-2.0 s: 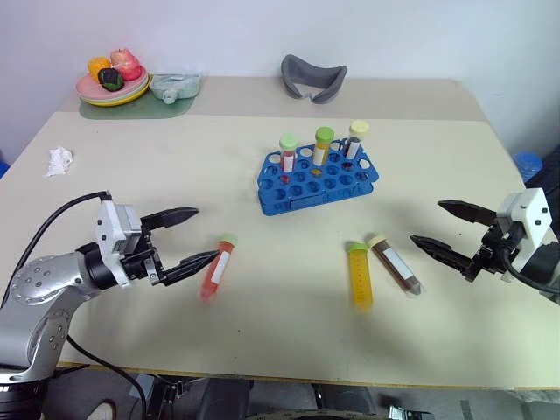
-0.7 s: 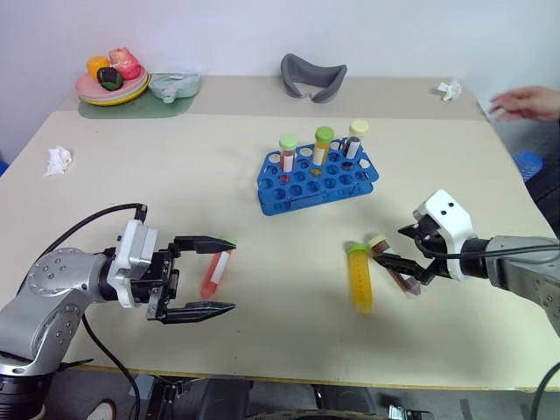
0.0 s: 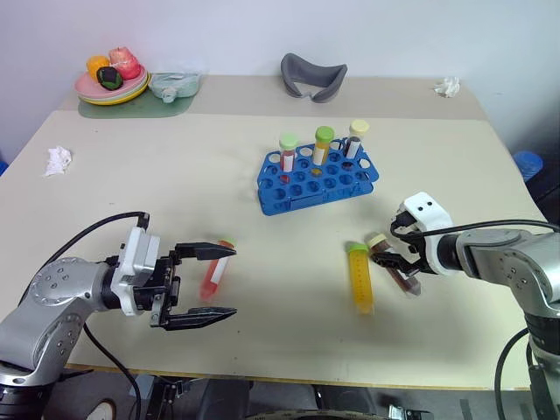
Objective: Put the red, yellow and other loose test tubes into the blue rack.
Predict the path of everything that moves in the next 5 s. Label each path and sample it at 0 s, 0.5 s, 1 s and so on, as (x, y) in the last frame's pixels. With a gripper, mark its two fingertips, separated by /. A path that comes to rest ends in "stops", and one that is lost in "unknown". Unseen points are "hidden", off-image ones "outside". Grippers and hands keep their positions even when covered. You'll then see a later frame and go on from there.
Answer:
brown test tube with cream cap: (396, 265) (399, 262) (392, 261) (390, 260) (383, 251) (362, 204) (362, 125) (364, 139) (367, 145) (370, 151) (371, 157)
yellow test tube with green cap: (360, 277) (360, 277) (360, 277) (360, 277) (358, 277) (344, 278) (322, 279) (315, 279) stops
left gripper: (237, 252)/(237, 311) (239, 254)/(242, 312) (241, 251)/(244, 309) (242, 249)/(246, 306) (242, 249)/(248, 306) (241, 250)/(248, 306) (238, 246)/(248, 301) (234, 245)/(246, 299) (233, 243)/(245, 297) stops
right gripper: (370, 256)/(396, 234) (373, 250)/(395, 236) (373, 242)/(389, 231) (370, 246)/(386, 236) (363, 241)/(379, 232) (348, 192)/(364, 184) (359, 105)/(378, 102) (363, 122)/(382, 121) (366, 129)/(385, 130) (368, 136)/(388, 136) (367, 145)/(388, 145)

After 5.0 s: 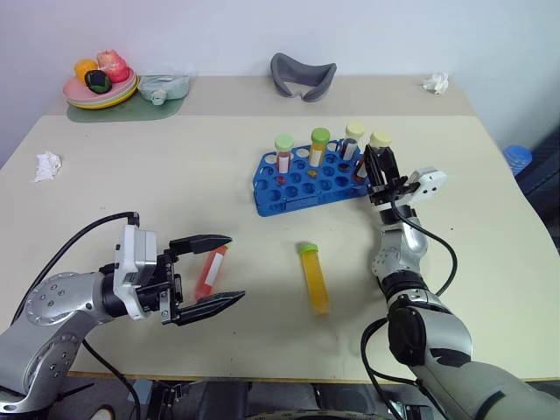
yellow test tube with green cap: (315, 279) (315, 279) (316, 279) (318, 280) (320, 280) (320, 280) (320, 280) (321, 280) (326, 279) (331, 277) (328, 264)
crumpled white tissue: (437, 83) (437, 83) (439, 83) (445, 83) stops
left gripper: (233, 239)/(246, 292) (231, 237)/(246, 288) (230, 233)/(246, 280) (231, 235)/(245, 281) (233, 238)/(243, 282) (236, 242)/(244, 285) (235, 245)/(242, 288) (229, 251)/(235, 295) (230, 251)/(237, 295) stops
right gripper: (367, 145)/(388, 146) (357, 151)/(394, 143) (352, 175)/(390, 161) (340, 211)/(371, 196) (328, 246)/(356, 231) (307, 271)/(335, 258) (296, 272)/(325, 256) (301, 264)/(330, 252) (307, 264)/(331, 253) (313, 264)/(332, 255) (310, 250)/(327, 242)

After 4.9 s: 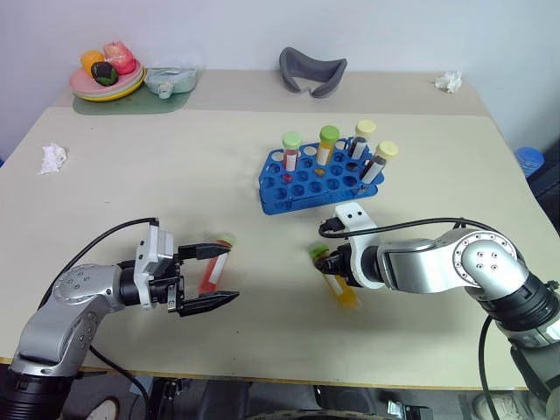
yellow test tube with green cap: (334, 276) (309, 228) (330, 135) (340, 132) (337, 146) (338, 156) (344, 158) (341, 170) (346, 171) (352, 172) (354, 172)
blue test tube rack: (319, 178) (319, 178) (317, 178) (312, 178) (311, 178) (313, 177) (318, 177) (320, 177) (324, 179) (329, 179) (331, 179)
crumpled white tissue: (449, 83) (449, 83) (445, 81) (438, 81) (437, 81) (437, 81) (437, 81) (437, 81) (437, 81) (443, 83) (444, 84)
left gripper: (231, 249)/(240, 293) (232, 245)/(241, 288) (230, 241)/(242, 283) (228, 237)/(242, 278) (227, 235)/(242, 275) (226, 235)/(241, 275) (224, 234)/(240, 274) (225, 234)/(241, 275) (221, 223)/(243, 255) (177, 195)/(214, 205) (180, 230)/(213, 235)
right gripper: (316, 263)/(333, 255) (295, 212)/(313, 206) (325, 112)/(352, 113) (337, 112)/(363, 116) (334, 129)/(358, 133) (333, 140)/(358, 144) (338, 144)/(363, 148) (328, 150)/(367, 144) (328, 158)/(373, 135) (361, 252)/(370, 205) (350, 266)/(350, 217)

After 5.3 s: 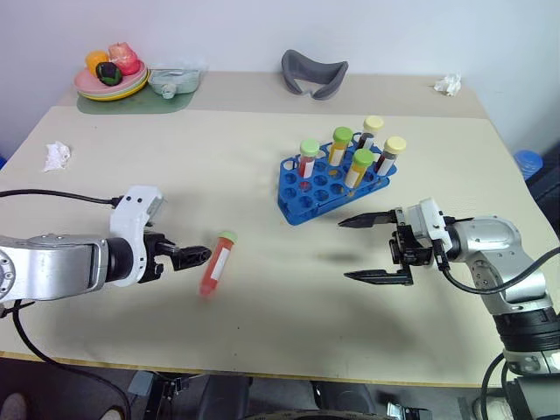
red test tube with light green cap: (216, 264) (216, 264) (216, 264) (209, 263) (197, 258) (191, 256) (219, 165) (276, 133) (307, 135) (319, 144) (324, 157)
left gripper: (182, 251)/(212, 253) (205, 243)/(225, 249) (208, 241)/(229, 247) (202, 244)/(223, 252) (191, 245)/(211, 253) (187, 246)/(204, 252) (212, 154)/(232, 157) (267, 121)/(290, 131) (298, 121)/(321, 132) (312, 130)/(332, 142) (318, 143)/(336, 157)
right gripper: (343, 275)/(338, 224) (333, 283)/(330, 231) (326, 285)/(325, 232) (323, 286)/(321, 232) (321, 287)/(319, 233) (318, 287)/(315, 233) (316, 278)/(313, 226) (306, 246)/(315, 200) (302, 230)/(320, 187) (317, 229)/(341, 192) (343, 236)/(372, 205)

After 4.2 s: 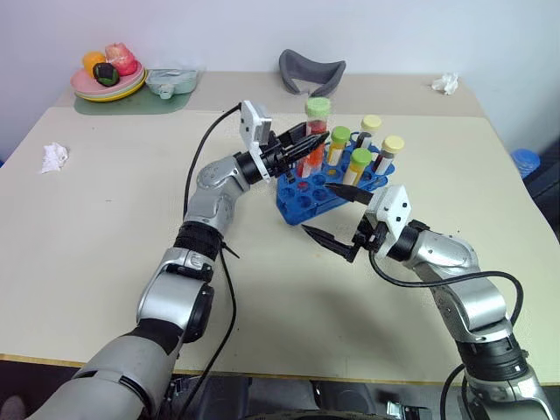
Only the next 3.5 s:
red test tube with light green cap: (316, 136) (321, 149) (326, 162) (331, 180) (325, 189) (322, 188) stops
left gripper: (308, 123)/(330, 133) (315, 135)/(334, 148) (321, 148)/(337, 163) (327, 167)/(343, 183) (324, 169)/(344, 196) (286, 161)/(311, 192) (221, 201)/(250, 230) (189, 228)/(220, 256)
right gripper: (301, 225)/(323, 184) (327, 232)/(354, 197) (353, 239)/(385, 211) (361, 241)/(395, 215) (359, 241)/(392, 215) (351, 239)/(381, 212) (381, 253)/(412, 227) (409, 263)/(440, 238)

